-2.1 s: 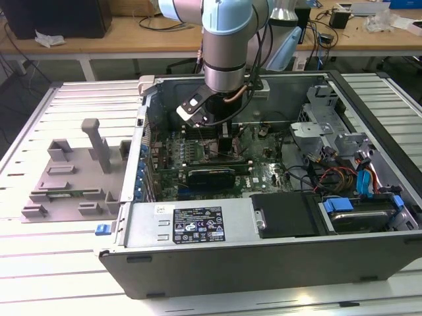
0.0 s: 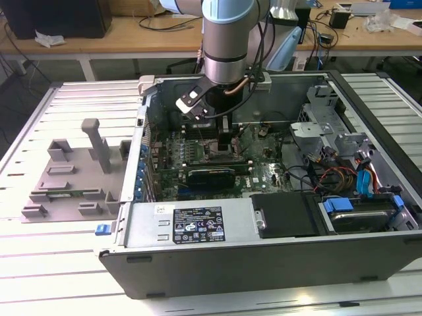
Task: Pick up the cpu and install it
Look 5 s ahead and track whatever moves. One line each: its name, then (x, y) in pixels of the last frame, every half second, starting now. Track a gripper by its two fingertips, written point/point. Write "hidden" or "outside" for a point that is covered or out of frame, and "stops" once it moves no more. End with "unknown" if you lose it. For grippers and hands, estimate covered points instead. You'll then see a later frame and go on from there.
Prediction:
gripper: (222, 150)/(222, 141) (222, 146)/(222, 146) (222, 147)/(222, 147) (222, 149)/(222, 149) (222, 150)/(222, 150) (222, 150)/(222, 150) (222, 150)/(222, 150) (222, 147)/(222, 147) (222, 140)/(222, 140) (223, 132)/(223, 132) (223, 127)/(223, 126)

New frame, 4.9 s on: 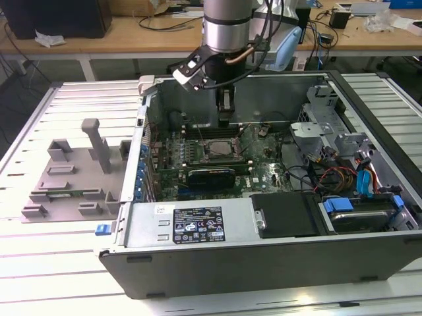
gripper: (223, 127)/(223, 126) (223, 126)/(223, 126) (223, 126)/(223, 126) (223, 126)/(223, 126) (224, 123)/(224, 122) (229, 122)/(229, 122) (239, 122)/(239, 122) (250, 122)/(250, 122) (260, 122)/(260, 122) (262, 126)/(262, 126) (263, 130)/(263, 130)

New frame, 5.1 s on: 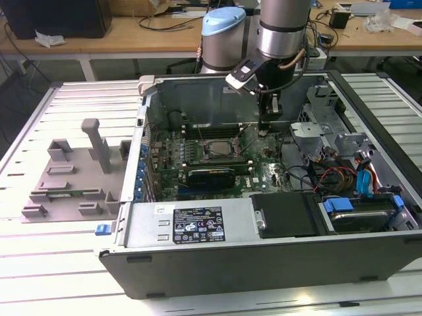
metal CPU retention frame: (246, 138) (246, 138) (244, 139) (238, 141) (232, 143) (227, 145) (221, 147) stops
gripper: (263, 131)/(263, 131) (262, 135)/(262, 135) (259, 135)/(259, 135) (259, 135)/(259, 135) (255, 135)/(255, 135) (247, 135)/(247, 135) (233, 135)/(233, 135) (231, 136)/(231, 135) (229, 139)/(229, 139) (225, 141)/(225, 141) (222, 142)/(222, 142)

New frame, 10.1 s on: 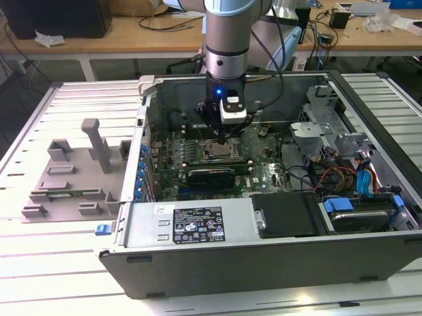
gripper: (223, 143)/(222, 143) (223, 143)/(222, 143) (223, 143)/(223, 143) (223, 144)/(223, 144) (223, 144)/(222, 144) (222, 146)/(222, 146) (218, 146)/(218, 146) (213, 148)/(212, 148) (209, 150)/(209, 150) stops

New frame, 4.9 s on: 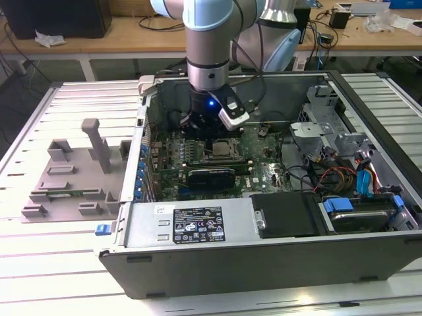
gripper: (209, 150)/(209, 150) (211, 149)/(211, 149) (211, 148)/(210, 148) (210, 147)/(210, 147) (210, 149)/(209, 149) (210, 149)/(210, 149) (210, 146)/(210, 146) (210, 143)/(210, 143) (213, 142)/(212, 142) (219, 142)/(219, 142) (222, 142)/(222, 142)

